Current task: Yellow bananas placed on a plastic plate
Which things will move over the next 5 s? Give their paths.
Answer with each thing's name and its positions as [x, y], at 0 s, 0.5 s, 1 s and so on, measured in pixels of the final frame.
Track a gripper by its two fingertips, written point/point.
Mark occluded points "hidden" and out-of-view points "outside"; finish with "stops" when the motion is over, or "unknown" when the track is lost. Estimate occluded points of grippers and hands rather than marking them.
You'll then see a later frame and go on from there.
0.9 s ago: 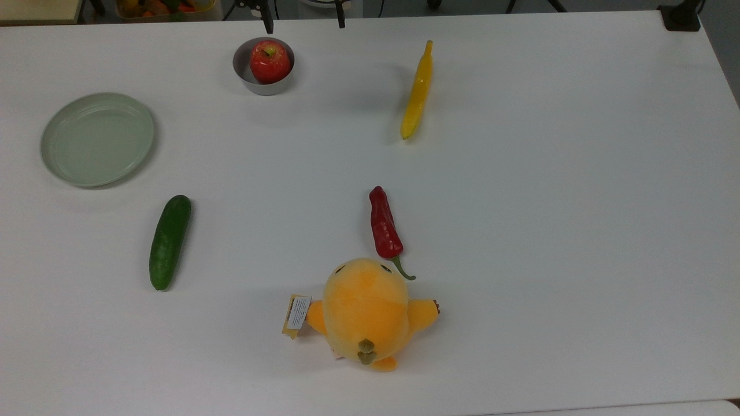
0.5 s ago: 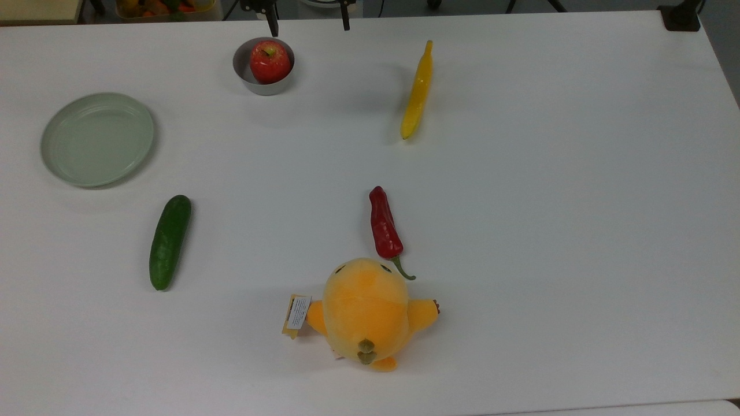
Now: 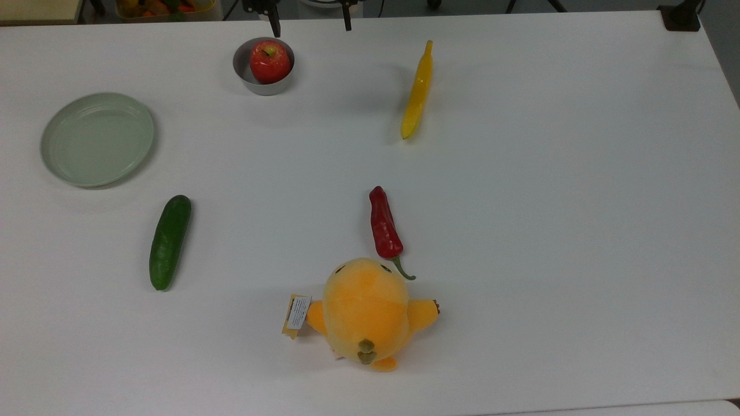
yellow banana: [420, 91] [420, 91] [420, 91] [420, 91] [420, 91] [420, 91] [416, 92] [413, 87] [390, 55] [312, 48] [212, 59]
robot gripper: [276, 36]/[348, 30] outside [365, 18]/[424, 17] [368, 52]/[422, 51] [379, 96]/[429, 97] [393, 112]/[427, 114] [400, 113]/[423, 116] [400, 106]/[419, 108] [376, 70]/[400, 74] [298, 62]/[324, 68] [197, 75]/[224, 85]

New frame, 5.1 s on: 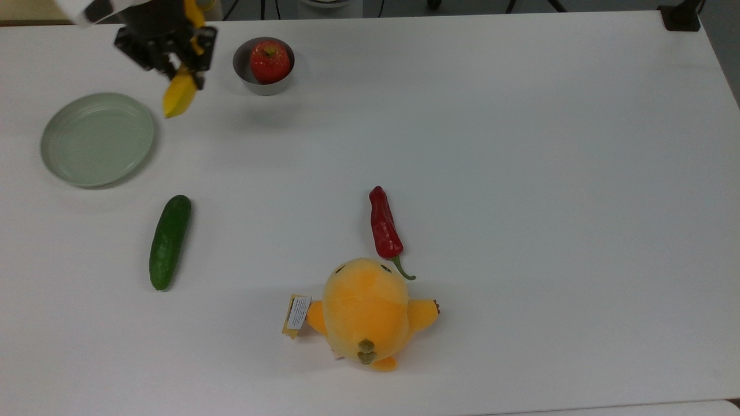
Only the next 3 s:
yellow banana: [188, 61] [128, 107] [110, 128] [108, 133] stops
robot gripper: [173, 79]/[200, 89] [113, 121]/[138, 131] [96, 142]/[119, 152] [93, 148]/[117, 157] [76, 147]/[124, 153] [43, 119]/[101, 132] outside

